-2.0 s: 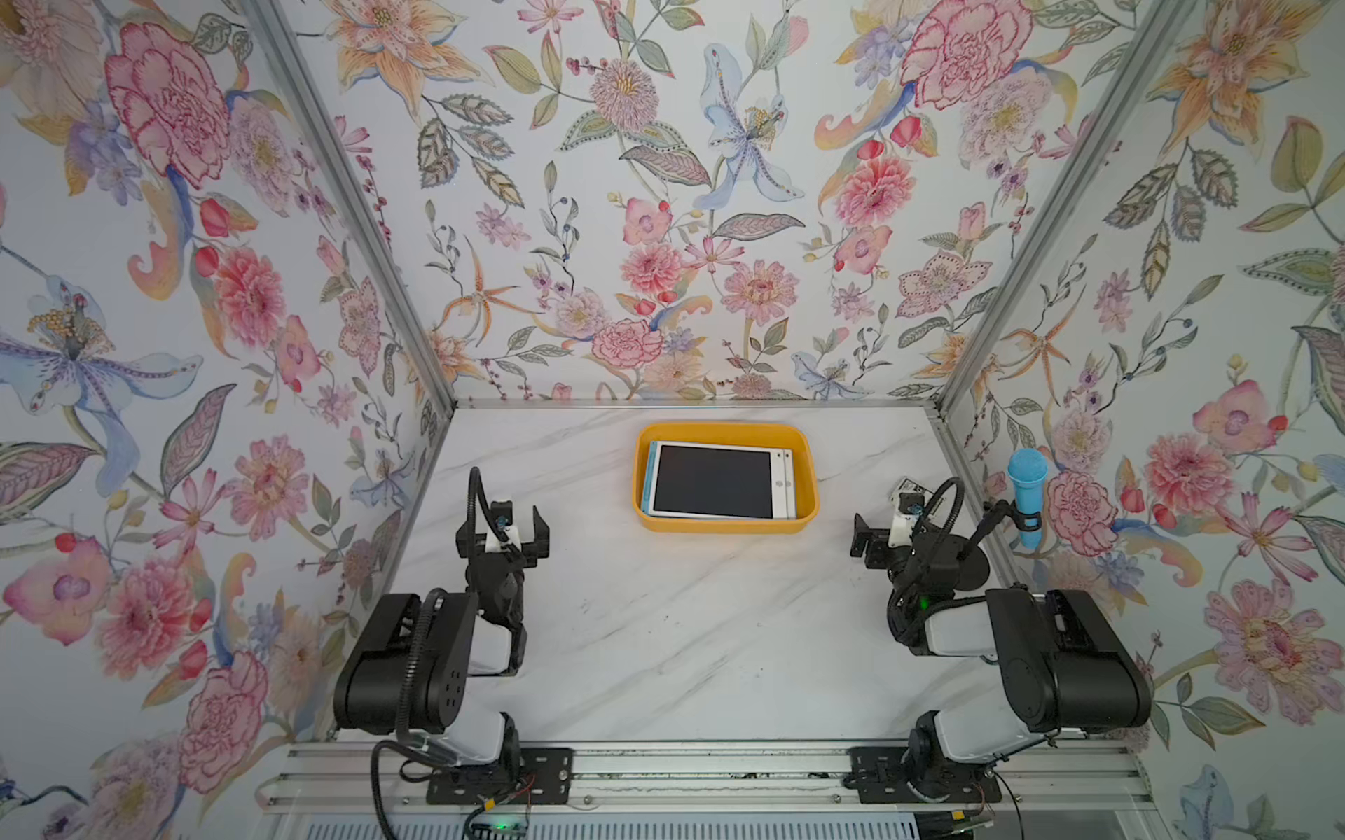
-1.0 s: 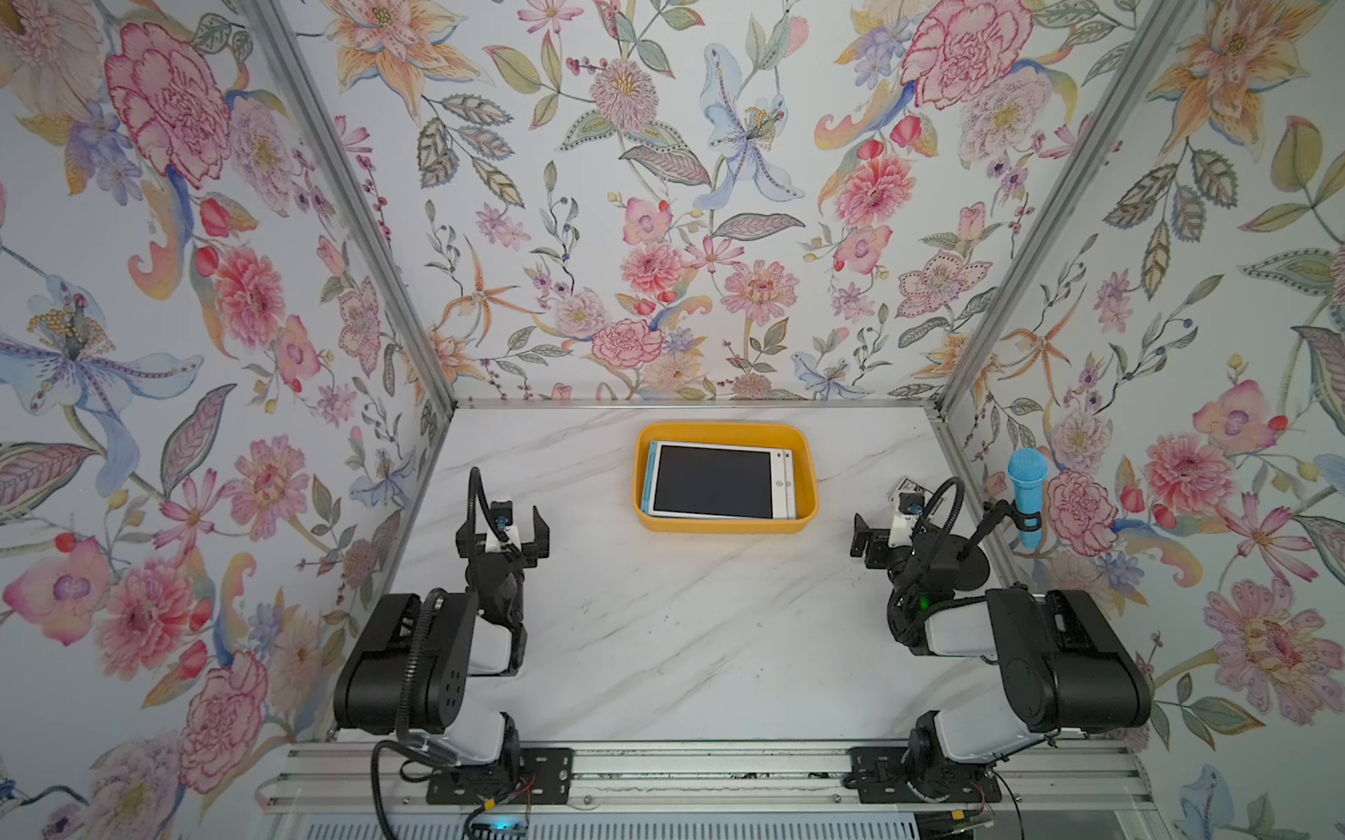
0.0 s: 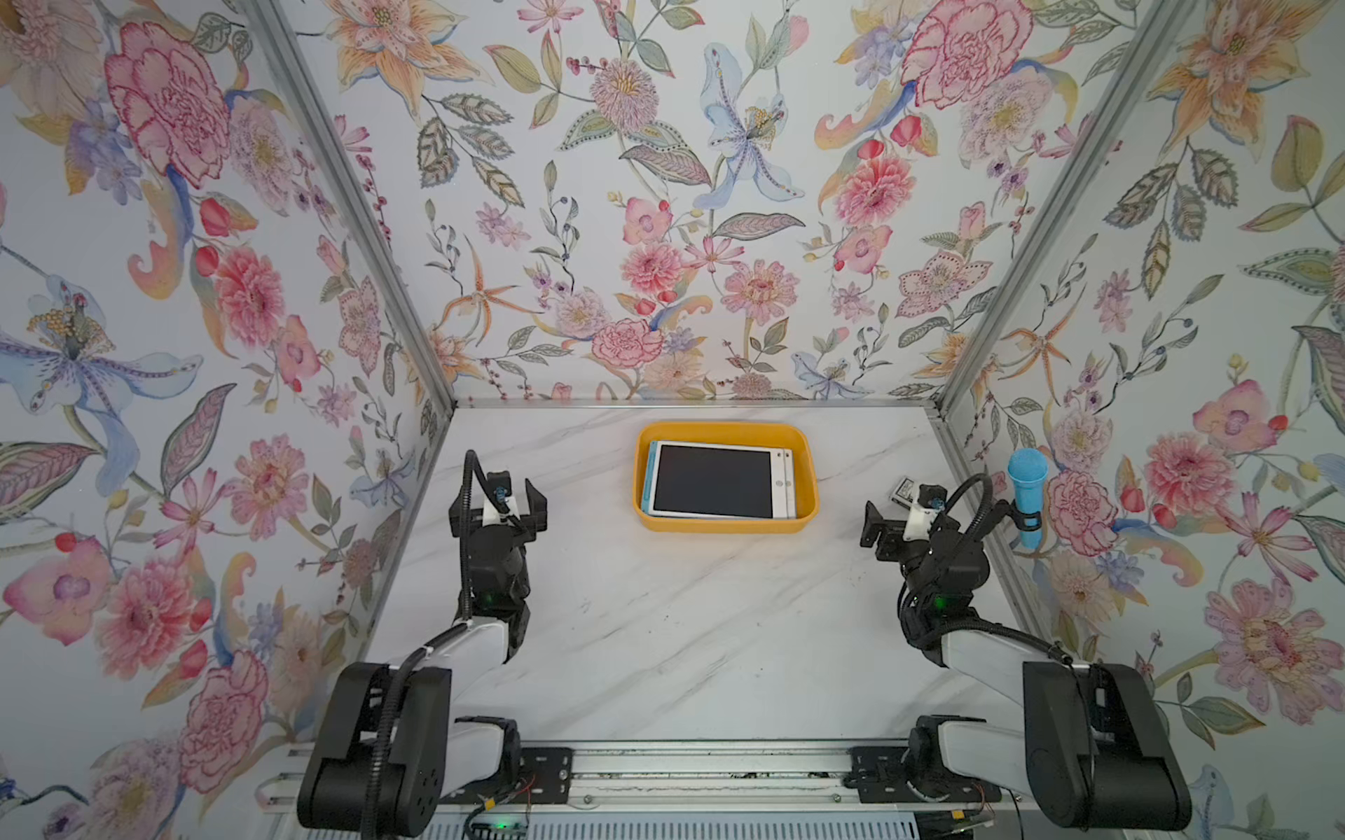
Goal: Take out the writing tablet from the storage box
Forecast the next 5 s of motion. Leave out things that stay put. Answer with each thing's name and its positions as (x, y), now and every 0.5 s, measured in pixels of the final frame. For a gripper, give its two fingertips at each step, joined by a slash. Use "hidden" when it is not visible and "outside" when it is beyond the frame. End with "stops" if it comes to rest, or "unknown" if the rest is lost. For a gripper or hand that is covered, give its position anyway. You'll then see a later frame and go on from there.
robot's left gripper: (468, 489)/(527, 483) (477, 412)/(538, 400) (558, 447)/(612, 438) (585, 463)/(634, 461) (605, 463)/(647, 463) (617, 471)/(649, 472) (628, 478)/(642, 479) (635, 478)/(639, 478) stops
robot's right gripper: (869, 505)/(923, 509) (829, 447)/(883, 452) (773, 452)/(820, 462) (754, 472)/(796, 481) (757, 480)/(794, 489) (757, 475)/(792, 486) (757, 476)/(791, 487) (750, 485)/(784, 495) (749, 484)/(783, 496) (746, 471)/(772, 487) (757, 470)/(792, 485)

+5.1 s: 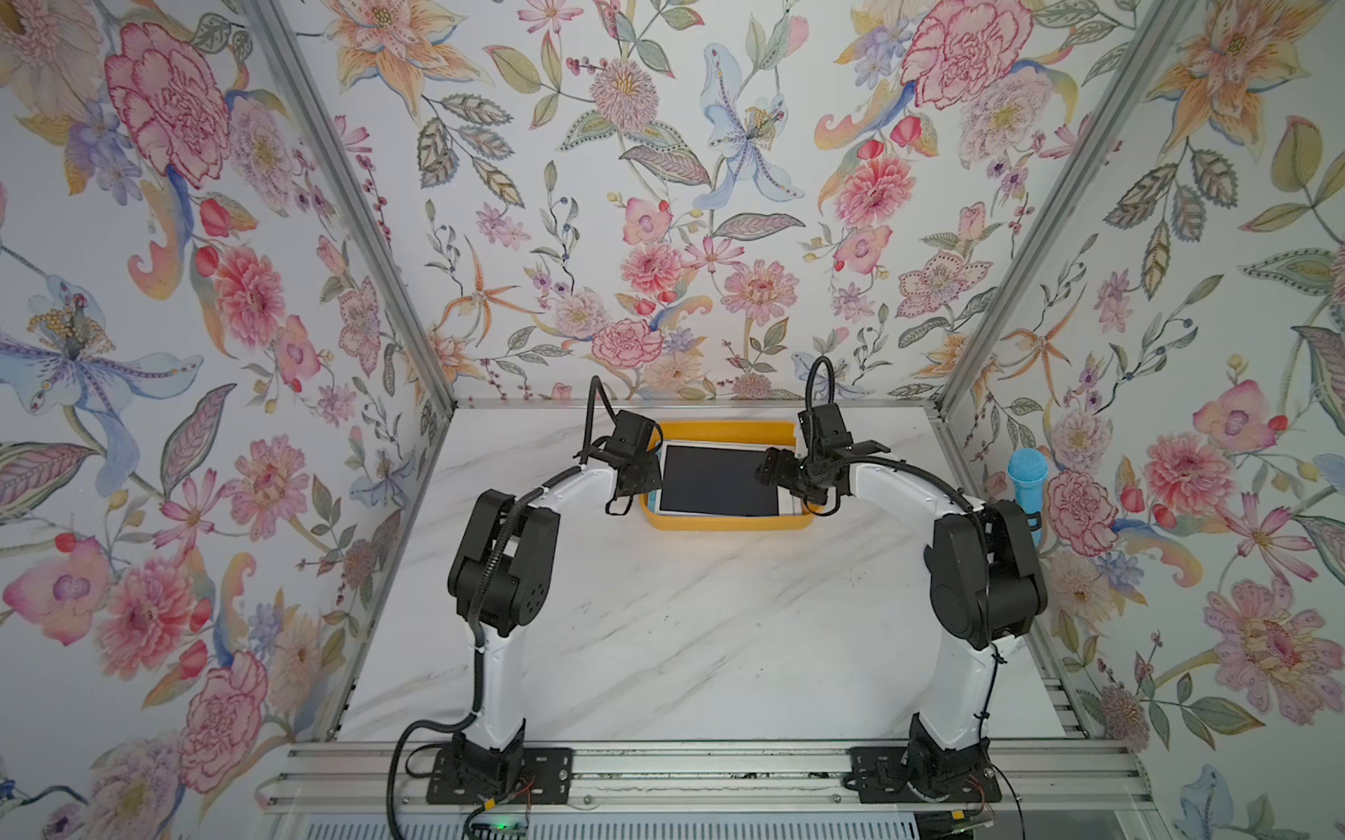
white and blue writing tablet: (725, 481) (725, 481) (725, 481) (721, 470) (720, 464) (719, 461) (719, 460) (717, 458) (723, 458) (738, 445) (714, 416)
robot's left gripper: (643, 478)/(646, 478) (643, 479)/(647, 478) (643, 479)/(647, 479) (642, 479)/(646, 478) (643, 479)/(646, 478) (643, 479)/(647, 478) (643, 479)/(647, 478) (643, 479)/(647, 478) (644, 480)/(648, 479) (622, 452)/(669, 441) (552, 407)/(605, 391)
robot's right gripper: (756, 475)/(794, 489) (752, 487)/(796, 498) (745, 489)/(790, 498) (749, 464)/(788, 480) (733, 456)/(764, 474) (746, 458)/(773, 476) (759, 457)/(776, 467) (761, 466)/(765, 468) (768, 463)/(769, 464) (789, 450)/(790, 451) (767, 406)/(768, 407)

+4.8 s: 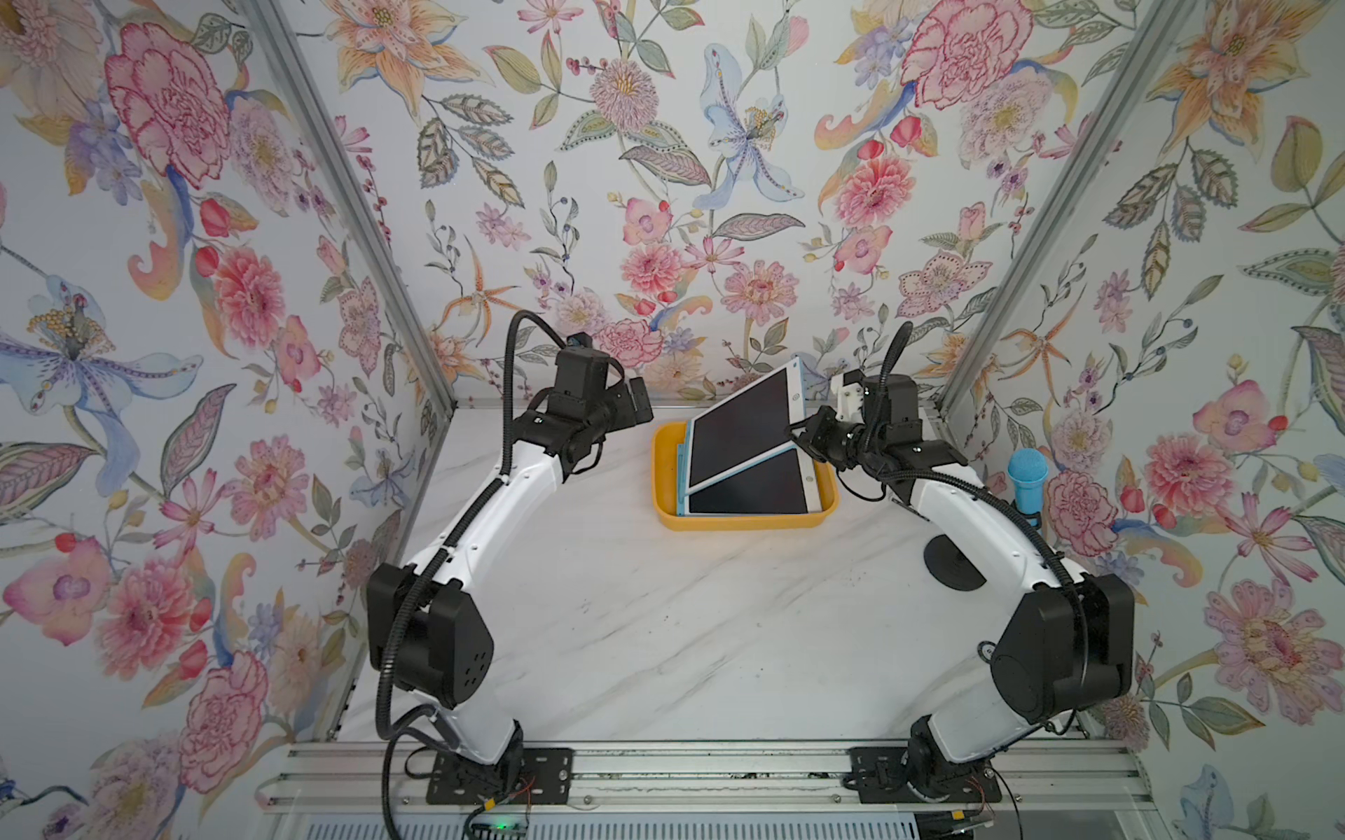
white and blue writing tablet: (744, 428) (656, 391) (573, 431) (542, 446) (548, 448) (553, 456) stops
robot's left gripper: (592, 407)/(643, 394) (510, 419)/(566, 400) (502, 435)/(559, 418) (503, 442)/(559, 425) (506, 448)/(561, 431) (511, 458)/(564, 440) (511, 455)/(564, 436) (513, 455)/(565, 436) (505, 451)/(559, 432) (546, 432)/(601, 420) (637, 450)/(688, 441)
robot's right gripper: (785, 429)/(786, 430) (703, 398)/(704, 399) (587, 442)/(588, 443) (580, 445)/(581, 447) (581, 450)/(588, 461) (588, 459)/(603, 476) (585, 461)/(615, 487) (582, 457)/(615, 481) (564, 424)/(602, 443) (730, 401)/(775, 415) (828, 468)/(870, 479)

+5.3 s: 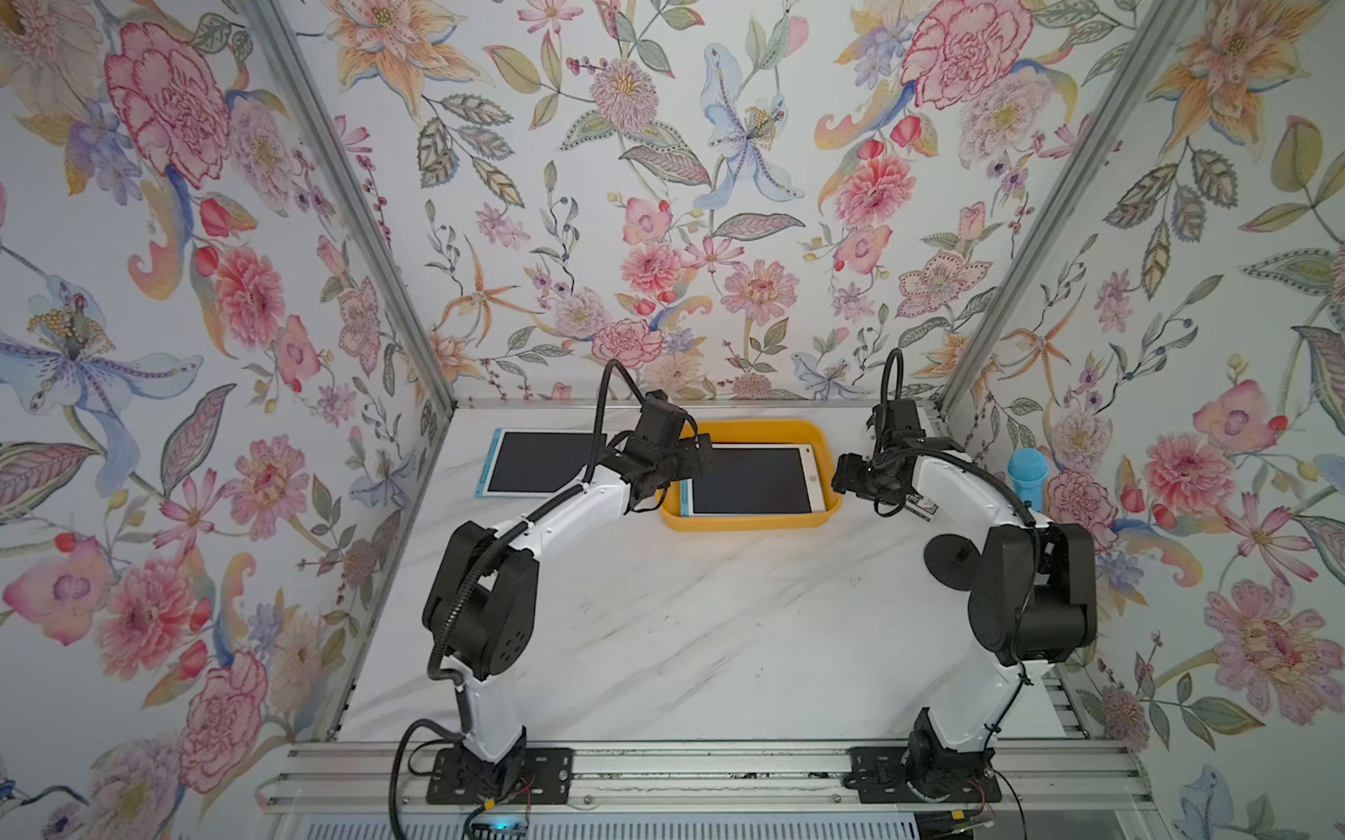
robot's left gripper: (662, 459)/(710, 450) (674, 465)/(721, 456) (675, 477)/(721, 468) (677, 477)/(722, 471) (673, 475)/(718, 473) (676, 479)/(721, 478) (681, 483)/(725, 479) (687, 466)/(732, 458) (691, 461)/(732, 449) (691, 465)/(708, 458) (696, 470)/(706, 465)
robot's right gripper: (833, 484)/(864, 492) (826, 490)/(848, 496) (828, 478)/(841, 480) (830, 480)/(835, 481) stops

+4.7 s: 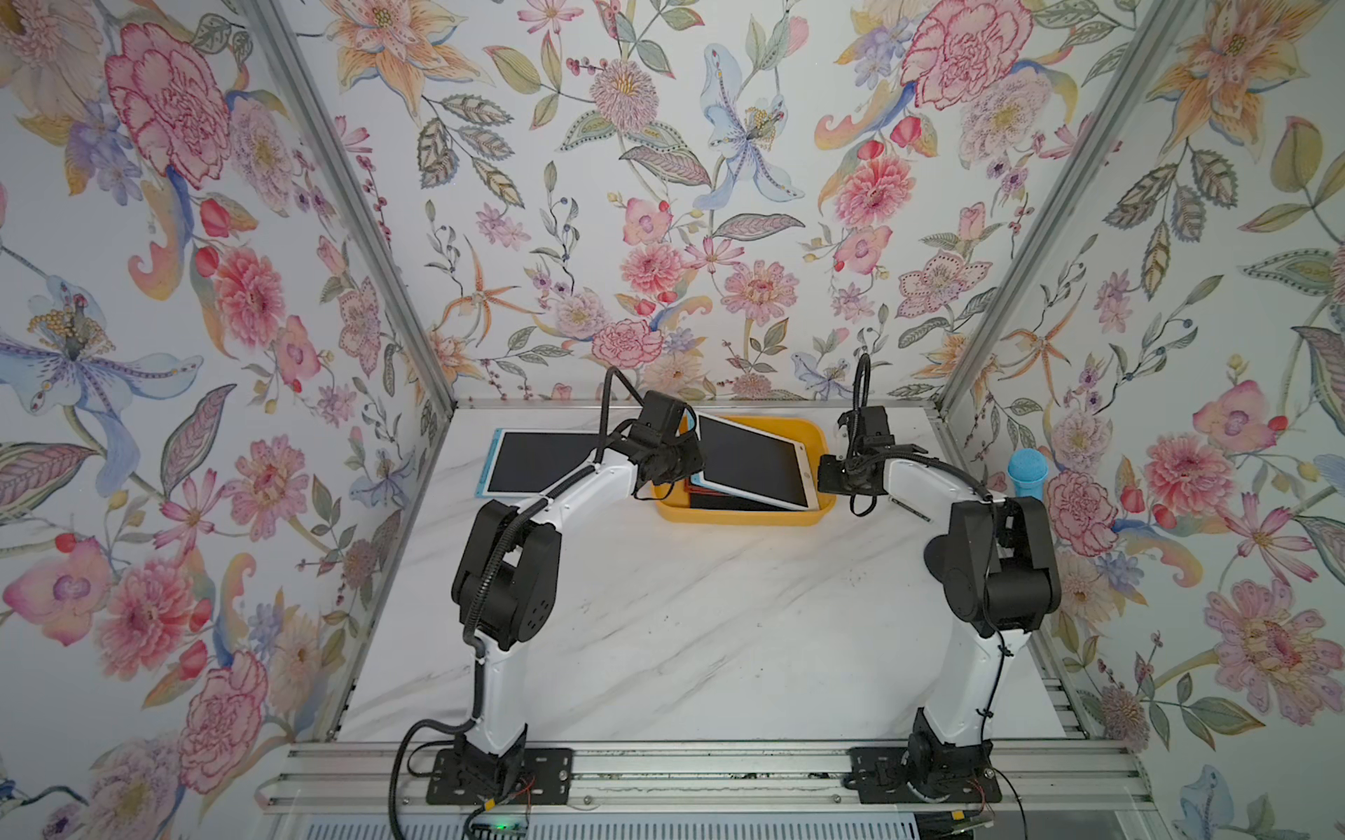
white and blue writing tablet: (752, 462) (752, 462) (749, 456) (727, 443) (687, 438) (673, 450) (704, 502) (761, 552) (799, 566) (819, 577) (840, 588)
robot's left gripper: (693, 463)/(707, 457) (697, 470)/(705, 466) (704, 456)/(707, 454) (687, 445)/(690, 443) (627, 445)/(630, 443) (611, 464)/(613, 462) (636, 513)/(638, 511) (690, 570)/(692, 569) (736, 589)/(738, 588) (758, 596)/(759, 594) (781, 602)/(783, 600)
robot's right gripper: (824, 481)/(827, 481) (824, 481)/(827, 482) (825, 482)/(828, 482) (825, 482)/(828, 482) (825, 483)/(828, 483) (816, 481)/(841, 485) (817, 442)/(865, 455) (817, 476)/(863, 495) (825, 502)/(872, 522) (831, 512)/(878, 532) (833, 514)/(880, 533)

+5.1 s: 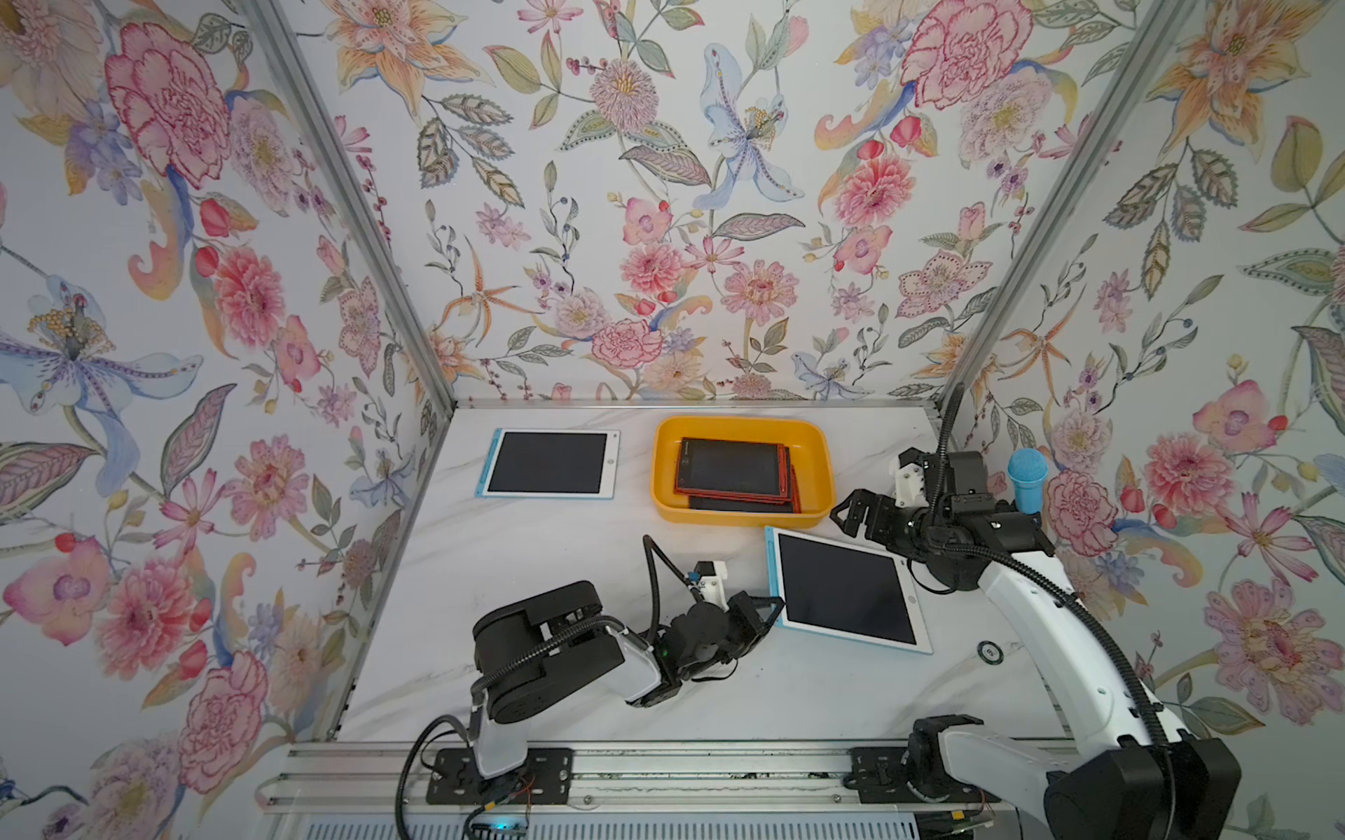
robot's left gripper: (781, 605)/(783, 603) (781, 615)/(784, 612) (777, 632)/(785, 623) (767, 643)/(783, 626) (758, 623)/(798, 598) (626, 511)/(676, 489) (606, 481)/(658, 479) (614, 475)/(658, 473) (626, 474)/(664, 473) (636, 479)/(659, 477) (649, 479)/(656, 478)
robot's right gripper: (833, 514)/(880, 534) (832, 515)/(878, 535) (831, 513)/(877, 533) (828, 519)/(874, 539) (825, 518)/(871, 537) (785, 488)/(832, 501) (768, 467)/(808, 476) (761, 465)/(795, 472) (765, 468)/(793, 474) (762, 468)/(788, 473) (757, 467)/(782, 473)

